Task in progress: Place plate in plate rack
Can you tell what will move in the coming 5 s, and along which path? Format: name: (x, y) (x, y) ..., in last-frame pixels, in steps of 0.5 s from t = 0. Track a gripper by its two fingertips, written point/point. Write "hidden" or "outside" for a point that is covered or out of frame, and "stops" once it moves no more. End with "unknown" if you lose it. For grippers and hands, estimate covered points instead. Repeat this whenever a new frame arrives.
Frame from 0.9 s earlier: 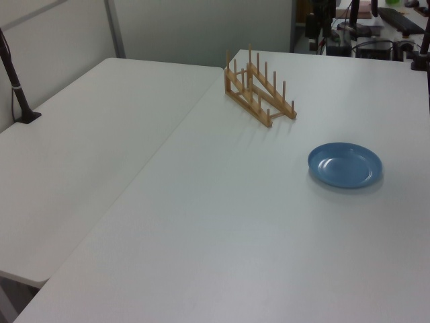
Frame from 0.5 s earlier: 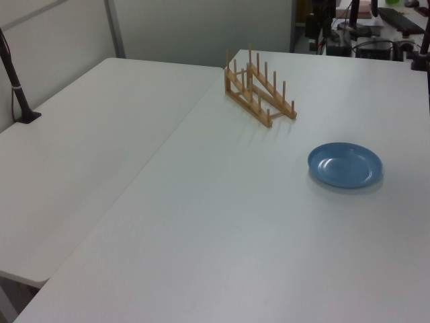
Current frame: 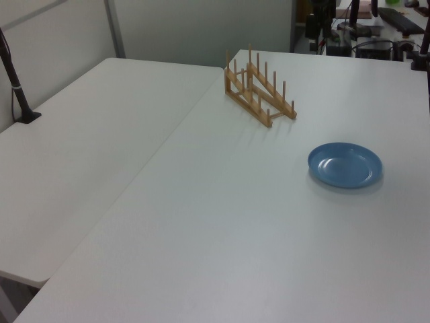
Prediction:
blue plate: (345, 165) (345, 165) (345, 165) (345, 165) (344, 167) (328, 163) (302, 125) (284, 68) (270, 32) (260, 22) (258, 35)
gripper: (326, 38)/(314, 51) (325, 48)/(320, 62) (318, 95)/(326, 108) (316, 136)/(324, 146) (321, 149)/(322, 151) (316, 145)/(317, 146) (297, 96)/(297, 97) (292, 44)/(291, 45) (290, 11)/(289, 12) (281, 3)/(280, 3) (278, 19)/(277, 20)

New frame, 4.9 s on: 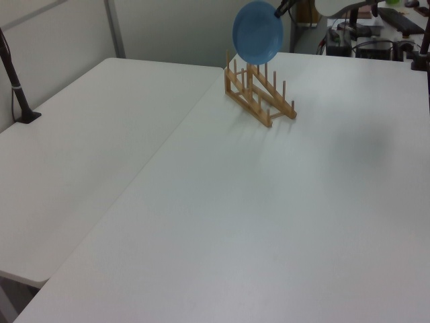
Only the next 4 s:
blue plate: (258, 33) (257, 42) (257, 50) (260, 55) (267, 63) stops
gripper: (278, 16)/(278, 17) (278, 28)/(277, 28) (276, 31)/(275, 32) (276, 33)/(275, 35) (281, 25)/(272, 39) (279, 22)/(265, 37) (283, 42)/(266, 54) (308, 53)/(293, 67) (321, 53)/(306, 66)

